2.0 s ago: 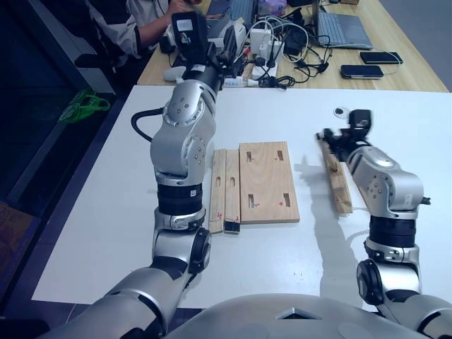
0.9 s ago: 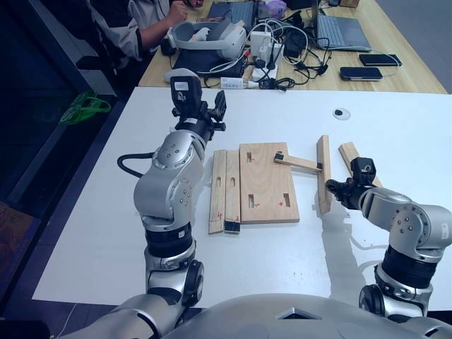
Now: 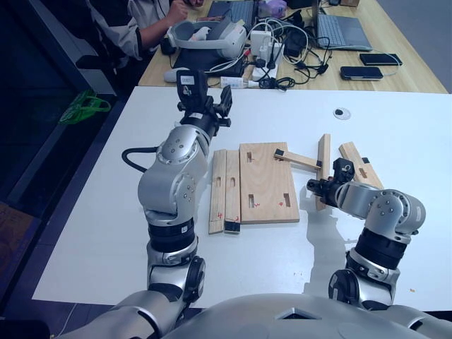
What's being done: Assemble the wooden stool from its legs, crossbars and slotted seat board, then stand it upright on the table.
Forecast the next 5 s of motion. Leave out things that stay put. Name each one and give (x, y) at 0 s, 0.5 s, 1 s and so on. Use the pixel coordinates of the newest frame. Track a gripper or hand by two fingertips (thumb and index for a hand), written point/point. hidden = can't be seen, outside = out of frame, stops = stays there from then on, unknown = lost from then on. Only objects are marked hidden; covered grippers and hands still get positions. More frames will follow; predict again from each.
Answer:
wooden leg marked 3: (323, 172) (339, 168) (322, 104) (305, 55) (287, 68) (281, 86) (272, 89) (240, 90) (208, 92) (202, 85) (204, 94)
wooden crossbar with black ends: (298, 160) (316, 154) (309, 78) (301, 20) (290, 36) (294, 71) (287, 92) (268, 95) (248, 99) (246, 93) (247, 97)
slotted wooden seat board: (268, 182) (268, 182) (268, 182) (268, 182) (268, 182) (268, 182) (268, 182) (268, 182) (268, 182) (268, 182) (258, 162)
left gripper: (202, 84)/(229, 85) (208, 71)/(235, 73) (224, 31)/(240, 34) (246, 1)/(251, 4) (283, 7)/(281, 16) (281, 24)/(276, 32) (271, 37)/(268, 43) (232, 50)/(238, 53) (193, 64)/(207, 64) (186, 58)/(203, 57) (188, 68)/(204, 66)
right gripper: (308, 185)/(325, 182) (332, 182)/(345, 180) (314, 136)/(325, 135) (297, 102)/(305, 101) (285, 123)/(296, 119) (291, 147)/(302, 140) (297, 152)/(309, 140) (297, 183)/(302, 168) (296, 213)/(294, 196) (297, 220)/(292, 203) (279, 193)/(280, 177)
hand on the left: (182, 2)/(186, 7) (182, 2)/(186, 7) outside outside outside outside outside outside (174, 14)/(182, 18) stops
hand on the right: (189, 1)/(194, 4) (189, 1)/(194, 4) outside outside outside outside outside outside (210, 19)/(222, 16) stops

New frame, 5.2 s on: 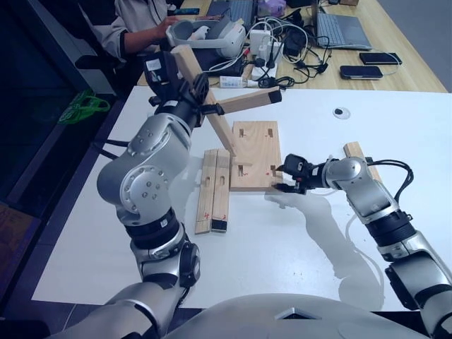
wooden leg marked 3: (206, 101) (199, 124) (207, 133) (208, 131) (208, 139) (194, 150) (194, 149) (195, 149) (196, 150) (196, 150) (201, 148)
wooden crossbar with black ends: (249, 101) (236, 110) (244, 128) (244, 128) (246, 148) (234, 157) (234, 156) (236, 152) (237, 149) (237, 149) (240, 150)
slotted wooden seat board: (256, 155) (257, 155) (255, 155) (253, 156) (248, 163) (243, 165) (243, 165) (239, 163) (236, 160) (236, 160) (241, 162)
wooden leg marked 4: (206, 191) (206, 191) (206, 191) (203, 191) (191, 188) (186, 188) (186, 188) (184, 188) (182, 189) (183, 189) (187, 189)
black-tipped wooden leg marked 2: (221, 191) (221, 191) (221, 191) (218, 190) (206, 188) (201, 189) (201, 189) (201, 188) stops
left gripper: (189, 76)/(206, 73) (174, 103)/(190, 98) (189, 112)/(203, 109) (190, 109)/(206, 107) (196, 120)/(212, 120) (185, 143)/(203, 142) (119, 35)/(151, 37) (125, 38)/(157, 37) (137, 67)/(167, 65) (170, 181)/(188, 183) (177, 201)/(194, 204)
right gripper: (272, 186)/(275, 169) (317, 124)/(339, 123) (335, 85)/(355, 87) (347, 117)/(364, 114) (354, 121)/(372, 116) (352, 119)/(370, 114) (349, 119)/(368, 114) (345, 120)/(363, 114) (342, 121)/(360, 116) (346, 124)/(364, 121) (341, 122)/(359, 118)

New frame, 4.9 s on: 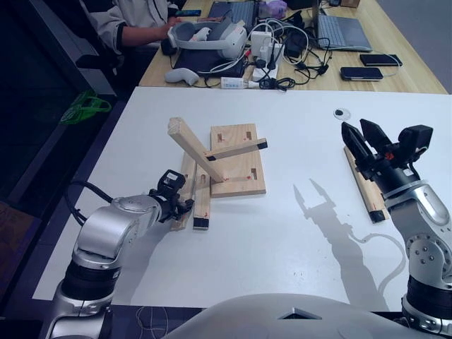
wooden leg marked 3: (196, 150) (214, 142) stops
wooden crossbar with black ends: (237, 149) (251, 154) stops
slotted wooden seat board: (236, 160) (258, 165) stops
wooden leg marked 4: (186, 189) (171, 153) (106, 6) (214, 3) (252, 6) (260, 6) (258, 6) (261, 5) (272, 6) stops
left gripper: (177, 201)/(194, 203) (157, 169)/(176, 172) (92, 26)/(126, 27) (195, 0)/(236, 5) (228, 0)/(269, 18) (233, 0)/(270, 25) (232, 0)/(268, 23) (233, 0)/(268, 24) (240, 2)/(270, 32) (235, 1)/(268, 32) (212, 0)/(251, 30)
right gripper: (343, 122)/(361, 119) (337, 112)/(354, 108) (348, 62)/(361, 62) (351, 0)/(374, 0) outside outside outside outside outside outside outside
hand on the left: (174, 18)/(182, 20) (176, 20)/(185, 23) (174, 14)/(183, 18) outside (151, 52)/(155, 59) (188, 9)/(196, 13) (186, 10)/(195, 13) (187, 10)/(195, 14) (189, 9)/(197, 14) (178, 11)/(186, 15) (159, 28)/(165, 33)
hand on the right: (210, 20)/(222, 18) (212, 22)/(223, 20) (210, 19)/(222, 16) outside (162, 32)/(168, 37) outside outside outside outside outside outside

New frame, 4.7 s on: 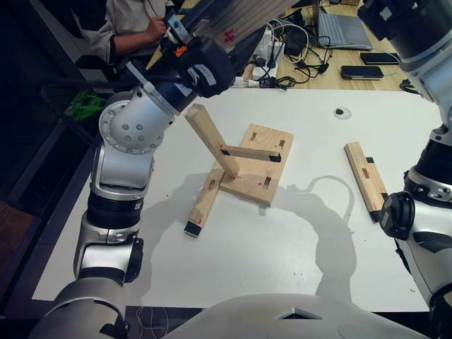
wooden leg marked 3: (213, 141) (213, 141) (213, 141) (213, 141) (216, 144) (220, 148) (242, 155) (251, 157) stops
wooden crossbar with black ends: (251, 153) (251, 153) (251, 153) (251, 153) (255, 155) (259, 157) (282, 157) (291, 155) (292, 155) stops
slotted wooden seat board: (258, 164) (258, 164) (258, 164) (258, 164) (259, 165) (260, 166) (270, 166) (275, 165) stops
wooden leg marked 4: (268, 4) (277, 2) (360, 61) (338, 123) (330, 139) (323, 155) (334, 145) (335, 139) stops
left gripper: (227, 0)/(266, 27) (201, 0)/(242, 32) (88, 0)/(127, 0) (109, 33)/(143, 32) (115, 33)/(149, 31) (120, 32)/(154, 31) (119, 30)/(153, 28) (113, 26)/(147, 24) (123, 24)/(157, 24) (136, 24)/(170, 26) (152, 30)/(185, 37)
right gripper: outside outside (363, 40)/(374, 40) (340, 107)/(349, 106) (332, 123)/(341, 121) (324, 139)/(334, 136) (332, 129)/(342, 126) (332, 123)/(342, 120) (330, 121)/(340, 118) stops
hand on the left: (161, 19)/(167, 25) (158, 34)/(165, 38) (177, 12)/(186, 18) (175, 16)/(184, 20) (175, 17)/(183, 20) (175, 18)/(183, 20) outside outside outside outside outside

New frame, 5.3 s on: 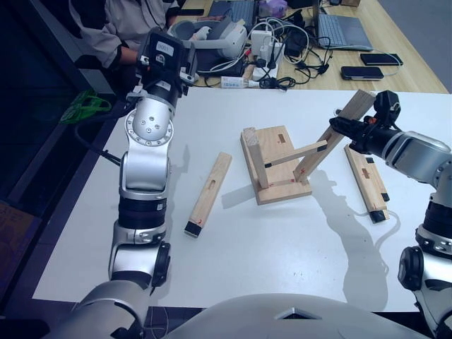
wooden leg marked 3: (256, 157) (260, 161) (265, 165) (266, 167) (266, 167) (265, 167) (262, 168) (261, 168) (261, 168) (258, 169) (255, 169)
wooden leg marked 4: (334, 136) (336, 134) (337, 131) (335, 138) (333, 145) (331, 145) (328, 144) (328, 144) (328, 143) (324, 142) (320, 141)
left gripper: (161, 34)/(194, 43) (162, 33)/(194, 41) (162, 33)/(195, 39) (164, 32)/(196, 38) (165, 32)/(197, 38) (165, 32)/(198, 38) (166, 56)/(197, 59) (166, 86)/(194, 88) (166, 117)/(191, 117) (172, 141)/(198, 143) (177, 141)/(203, 145)
right gripper: (329, 121)/(339, 117) (330, 118)/(340, 114) (331, 114)/(341, 111) (332, 121)/(342, 119) (337, 121)/(347, 120) (338, 116)/(348, 116) (335, 115)/(345, 114) (334, 114)/(344, 114) (333, 114)/(343, 114) (328, 115)/(338, 115) (324, 116)/(334, 116)

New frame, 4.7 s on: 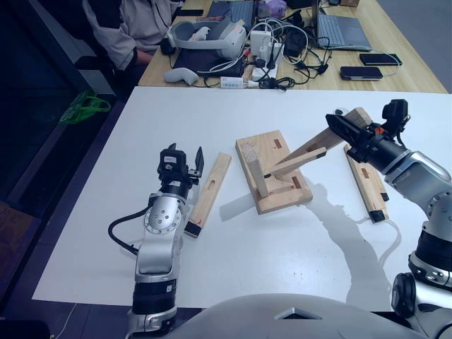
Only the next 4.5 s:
wooden leg marked 3: (255, 169) (255, 169) (255, 169) (255, 169) (255, 169) (267, 167) (278, 164) (286, 164) (286, 167) (287, 170)
wooden crossbar with black ends: (295, 162) (295, 162) (295, 162) (295, 162) (295, 162) (302, 156) (309, 150) (313, 147) (314, 149) (315, 151)
wooden leg marked 4: (322, 141) (319, 141) (317, 142) (325, 143) (347, 145) (352, 140) (356, 136) (356, 134) (350, 136) (345, 137)
left gripper: (174, 143)/(201, 146) (179, 140)/(205, 143) (182, 139)/(204, 142) stops
right gripper: (326, 116)/(335, 115) (323, 117)/(333, 116) (324, 117)/(334, 116) (335, 116)/(345, 115) (362, 113)/(372, 112) (364, 110)/(374, 109) (366, 106)/(377, 105) (363, 106)/(373, 104) (352, 109)/(362, 106) (341, 112)/(351, 108)

